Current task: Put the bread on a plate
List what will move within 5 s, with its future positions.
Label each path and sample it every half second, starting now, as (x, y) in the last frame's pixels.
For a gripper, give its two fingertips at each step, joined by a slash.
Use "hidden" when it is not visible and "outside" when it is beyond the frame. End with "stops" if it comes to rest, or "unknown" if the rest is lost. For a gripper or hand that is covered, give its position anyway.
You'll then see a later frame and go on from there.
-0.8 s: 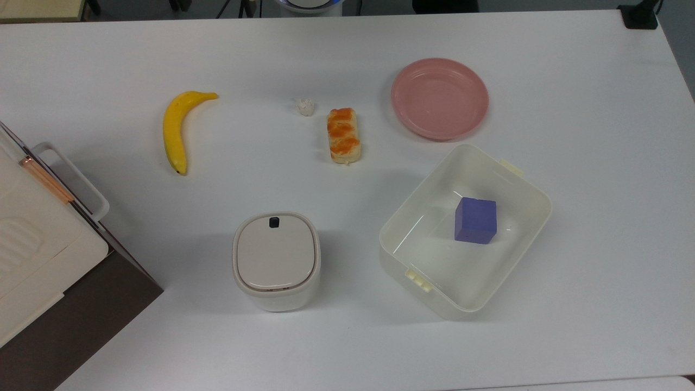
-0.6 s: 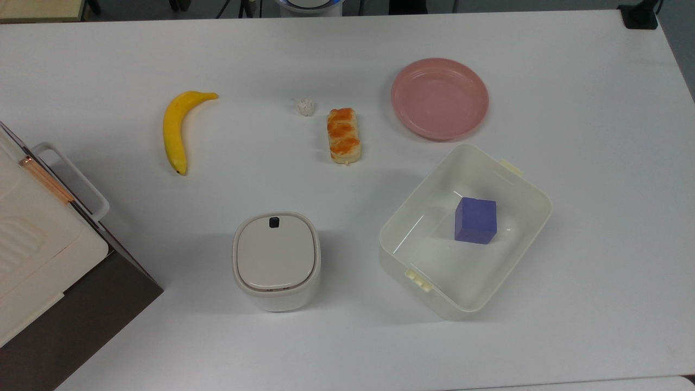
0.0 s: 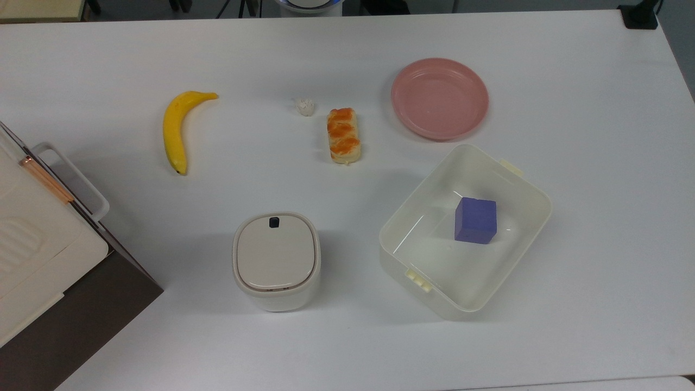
gripper: (191, 9)/(251, 13) (193, 6)/(253, 10) (193, 6)/(253, 9) (190, 4)/(250, 8) outside/(249, 2) outside/(253, 1) (235, 21)/(292, 17) (273, 57)/(324, 49) (297, 86)/(343, 77) (310, 109)/(352, 102) (318, 120)/(357, 111)

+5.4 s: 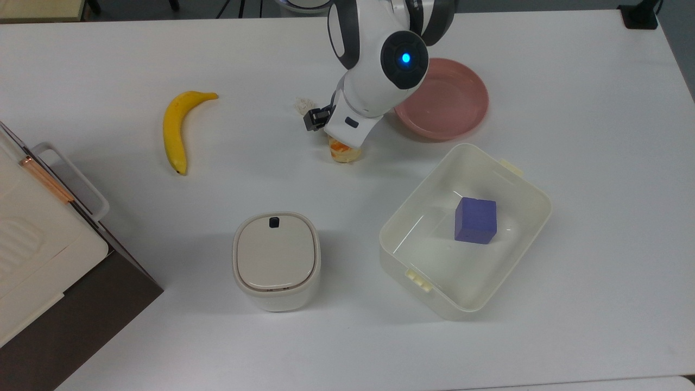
toasted bread roll: (343, 136) (336, 138) (364, 115) (410, 90) (425, 80) (417, 80) stops
gripper: (316, 125)/(350, 116) (326, 123)/(332, 122) (352, 95)/(357, 94) (405, 75)/(409, 74) (420, 69)/(429, 66) (408, 73)/(443, 62) (312, 71)/(365, 74) (212, 32)/(270, 42) outside stops

